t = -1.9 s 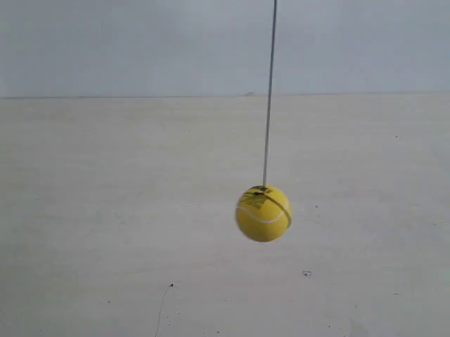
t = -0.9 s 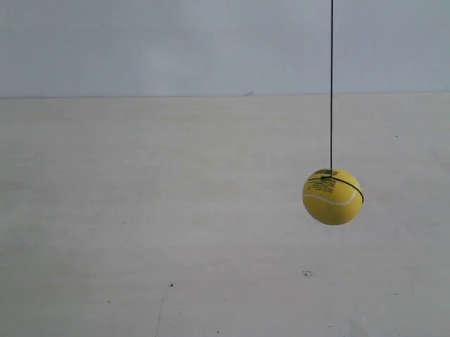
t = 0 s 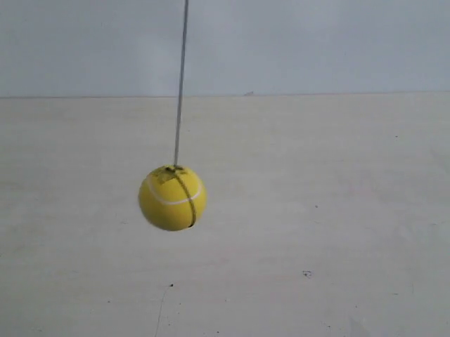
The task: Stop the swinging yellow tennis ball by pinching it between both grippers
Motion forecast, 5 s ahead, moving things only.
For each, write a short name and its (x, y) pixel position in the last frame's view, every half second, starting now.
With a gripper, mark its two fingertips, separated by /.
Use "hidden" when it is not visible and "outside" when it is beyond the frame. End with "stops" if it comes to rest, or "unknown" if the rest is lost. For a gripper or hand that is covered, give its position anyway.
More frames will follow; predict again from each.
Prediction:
yellow tennis ball: (172, 198) (363, 141) (85, 190) (397, 124) (41, 154) (219, 129) (196, 127) (154, 139) (284, 124) (107, 143) (267, 155)
robot's left gripper: outside outside outside outside outside outside outside (37, 11)/(40, 14) (73, 55)/(75, 58) (83, 73)/(84, 76) (95, 93)/(96, 95)
robot's right gripper: outside outside outside outside outside outside outside outside (440, 30)/(440, 30) (402, 61)/(402, 61) (388, 74)/(388, 74)

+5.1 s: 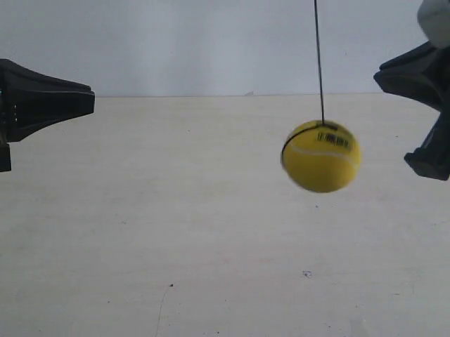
yellow tennis ball: (321, 156) (205, 124) (208, 148) (269, 143) (249, 139) (212, 156) (201, 152) (206, 136) (221, 139) (218, 131) (210, 122)
robot's left gripper: (97, 96)/(98, 99) (103, 103)/(104, 105) (110, 113)/(111, 115) (137, 135)/(137, 137) (153, 137)/(154, 140) (155, 133)/(155, 136) (155, 133)/(155, 136) (155, 134)/(155, 136) (155, 134)/(155, 136) (158, 134)/(158, 136) (161, 134)/(162, 136)
robot's right gripper: (379, 79)/(379, 79) (362, 92)/(362, 92) (343, 102)/(343, 102) (322, 133)/(322, 133) (307, 138)/(307, 138) (297, 138)/(297, 138) (285, 132)/(285, 132) (284, 132)/(284, 132) (276, 125)/(276, 125) (267, 128)/(267, 128) (251, 121)/(251, 121)

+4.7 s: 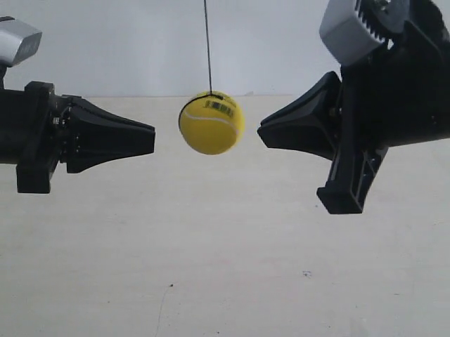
yellow tennis ball: (212, 123) (208, 122) (205, 121) (191, 125) (215, 137) (224, 136) (224, 129) (216, 131) (206, 135) (184, 139) (206, 126)
robot's left gripper: (160, 139)/(161, 141) (162, 131)/(162, 133) (163, 126)/(163, 128) (165, 122)/(165, 124) (199, 122)/(199, 125) (198, 131)/(198, 134) (197, 131)/(198, 134) (196, 131)/(197, 134) (193, 117)/(194, 119) (191, 119)/(192, 122) (189, 124)/(190, 127)
robot's right gripper: (260, 131)/(260, 131) (248, 128)/(248, 128) (247, 118)/(247, 118) (228, 128)/(228, 128) (220, 124)/(220, 124) (241, 125)/(241, 125) (271, 114)/(271, 114) (263, 111)/(263, 111) (267, 97)/(267, 97) (259, 118)/(259, 118) (252, 127)/(252, 127)

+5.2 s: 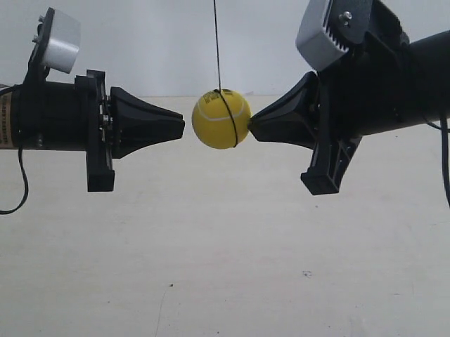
yellow tennis ball: (221, 119) (217, 124) (202, 131) (208, 129) (209, 132) (208, 136) (208, 137) (209, 137) (209, 136) (209, 124) (215, 138)
robot's left gripper: (189, 125)/(190, 127) (189, 121)/(190, 124) (189, 121)/(190, 124) (190, 120)/(191, 123) (188, 119)/(189, 121) (188, 119)/(189, 121) (188, 119)/(189, 121) (188, 119)/(189, 121) (188, 119)/(189, 121) (169, 111)/(170, 114) (142, 101)/(143, 103)
robot's right gripper: (249, 128)/(249, 128) (247, 125)/(247, 125) (246, 121)/(246, 121) (240, 114)/(240, 114) (232, 130)/(232, 130) (230, 129)/(230, 129) (230, 129)/(230, 129) (230, 129)/(230, 129) (230, 128)/(230, 128) (240, 118)/(240, 118) (277, 91)/(277, 91)

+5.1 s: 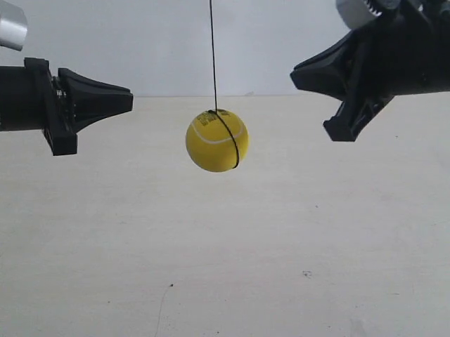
yellow tennis ball: (217, 140) (209, 133) (187, 129) (184, 133) (194, 142) (211, 152) (231, 140) (209, 156) (221, 159) (207, 136) (186, 139)
robot's left gripper: (137, 99)/(139, 101) (58, 22)/(60, 24) outside outside stops
robot's right gripper: (291, 78)/(291, 78) (354, 4)/(354, 4) outside outside stops

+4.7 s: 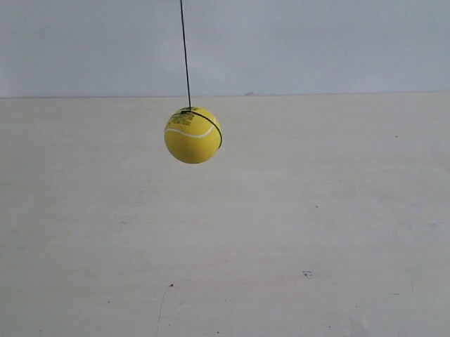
yellow tennis ball: (193, 135) (183, 141) (185, 136) (179, 129) (171, 123) (160, 122) (146, 123) (151, 116) (147, 123) (141, 131) (144, 133)

